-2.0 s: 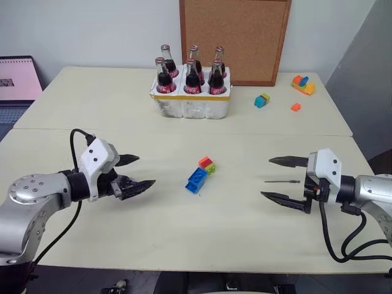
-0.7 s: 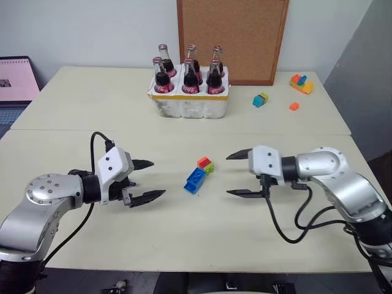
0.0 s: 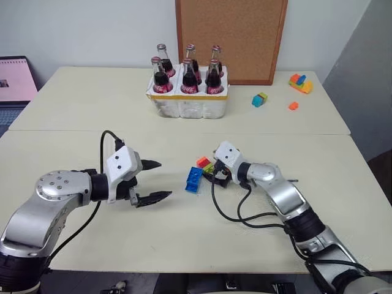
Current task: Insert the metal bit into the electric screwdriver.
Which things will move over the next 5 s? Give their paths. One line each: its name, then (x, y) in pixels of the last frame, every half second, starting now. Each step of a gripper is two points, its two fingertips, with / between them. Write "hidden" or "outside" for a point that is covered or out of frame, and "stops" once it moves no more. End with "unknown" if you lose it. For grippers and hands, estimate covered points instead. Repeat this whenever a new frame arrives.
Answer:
orange, red and green block stack: (205, 165) (206, 162) (238, 149) (323, 154) (321, 155) stops
blue building block: (194, 180) (193, 179) (193, 179) (193, 179) (193, 179) (193, 179) (194, 177) (195, 173) (229, 172) (284, 172) (332, 179)
left gripper: (162, 165)/(172, 192) (160, 168)/(168, 196) (182, 156)/(190, 184) (235, 151)/(243, 183) (210, 151)/(219, 182) (173, 149)/(183, 177) (164, 161)/(172, 189) (160, 169)/(167, 197) (182, 168)/(186, 199) (220, 165)/(222, 199) (245, 171)/(245, 206)
right gripper: (212, 157)/(202, 173) (212, 158)/(202, 168) (244, 145)/(233, 155) (325, 149)/(317, 159) (296, 152)/(283, 169) (259, 157)/(244, 181) (228, 170)/(214, 190) (206, 172)/(191, 185) (234, 171)/(218, 182) (287, 172)/(270, 181) (334, 178)/(315, 183)

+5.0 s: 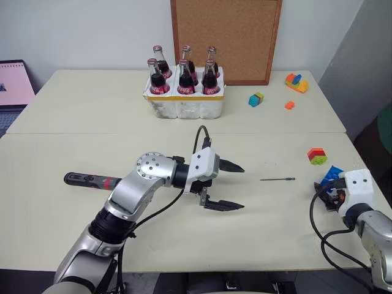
dark gray electric screwdriver: (99, 182) (99, 182) (99, 182) (99, 182) (99, 182) (99, 182) (99, 182) (99, 182) (99, 183) (137, 171) (193, 148)
left gripper: (245, 171)/(245, 206) (245, 169)/(245, 204) (205, 149)/(208, 181) (149, 156)/(148, 189) (126, 165)/(121, 196) (118, 170)/(110, 200) (124, 173)/(119, 200) (124, 173)/(119, 199) (123, 180)/(121, 192) (158, 160)/(157, 173) (205, 129)/(211, 140)
right gripper: (334, 178)/(315, 183) (343, 178)/(319, 183) (307, 158)/(288, 180) (251, 161)/(243, 195) (225, 171)/(219, 207) (216, 179)/(209, 216) (217, 179)/(209, 215) (217, 178)/(210, 214) (219, 178)/(211, 214) (230, 171)/(223, 207) (250, 150)/(240, 186)

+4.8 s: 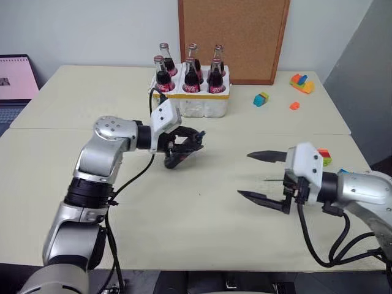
dark gray electric screwdriver: (184, 151) (207, 144) (203, 147) (202, 149) (205, 150) (207, 151) (208, 148) (213, 149) (220, 150) (221, 154) (220, 154)
thin metal bit: (282, 181) (282, 181) (282, 181) (282, 181) (282, 181) (284, 180) (272, 164) (255, 131) (244, 104) (236, 86) (232, 97)
left gripper: (198, 132)/(203, 146) (214, 123)/(223, 131) (208, 127)/(216, 135) (205, 130)/(215, 138) (209, 131)/(219, 140) (212, 132)/(222, 142) (214, 129)/(223, 138) (219, 128)/(228, 137) (225, 129)/(235, 138) (225, 134)/(234, 142) (224, 134)/(233, 143)
right gripper: (246, 156)/(237, 190) (255, 142)/(244, 178) (264, 147)/(257, 181) (277, 161)/(275, 190) (282, 169)/(284, 186) (286, 175)/(287, 183) (274, 163)/(273, 166) (255, 134)/(254, 137) (243, 110)/(241, 113) (234, 93)/(232, 97) (230, 104)/(228, 107)

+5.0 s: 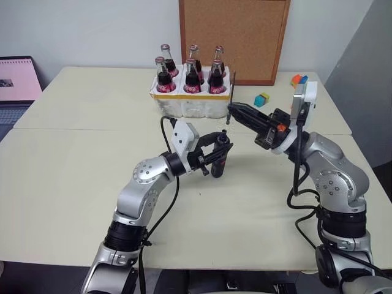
thin metal bit: (232, 97) (230, 102) (229, 107) (229, 108) (228, 108) (228, 107) (230, 107) (230, 106) (230, 107) (232, 109) (228, 110)
right gripper: (230, 104)/(228, 107) (229, 108)/(226, 112) (228, 112)/(225, 116) (228, 114)/(225, 117) (227, 114)/(225, 117) (227, 114)/(225, 117) (228, 113)/(226, 116) (228, 112)/(226, 115) (228, 113)/(226, 116) (229, 115)/(226, 118) (226, 116)/(224, 120)

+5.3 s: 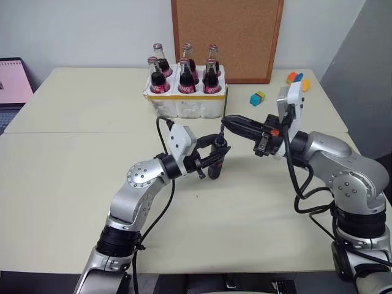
dark gray electric screwdriver: (217, 156) (217, 156) (217, 156) (217, 156) (217, 156) (218, 155) (207, 149) (196, 143) (206, 149) stops
thin metal bit: (225, 110) (225, 110) (227, 113) (224, 114) (222, 115) (224, 116) (230, 119) (237, 132) (246, 162) stops
left gripper: (222, 136)/(231, 146) (222, 136)/(231, 146) (222, 136)/(231, 146) (222, 136)/(230, 147) (221, 136)/(230, 146) (222, 135)/(231, 145) (219, 131)/(226, 143) (216, 131)/(219, 145) (219, 146)/(217, 162) (214, 136)/(214, 164) (187, 124)/(192, 151)
right gripper: (224, 117)/(221, 121) (224, 116)/(222, 120) (225, 118)/(222, 122) (223, 119)/(221, 123) (222, 121)/(219, 124) (230, 113)/(222, 124) (250, 116)/(238, 139) (272, 130)/(258, 162) (280, 143)/(268, 175) (280, 145)/(269, 177) (286, 145)/(274, 176)

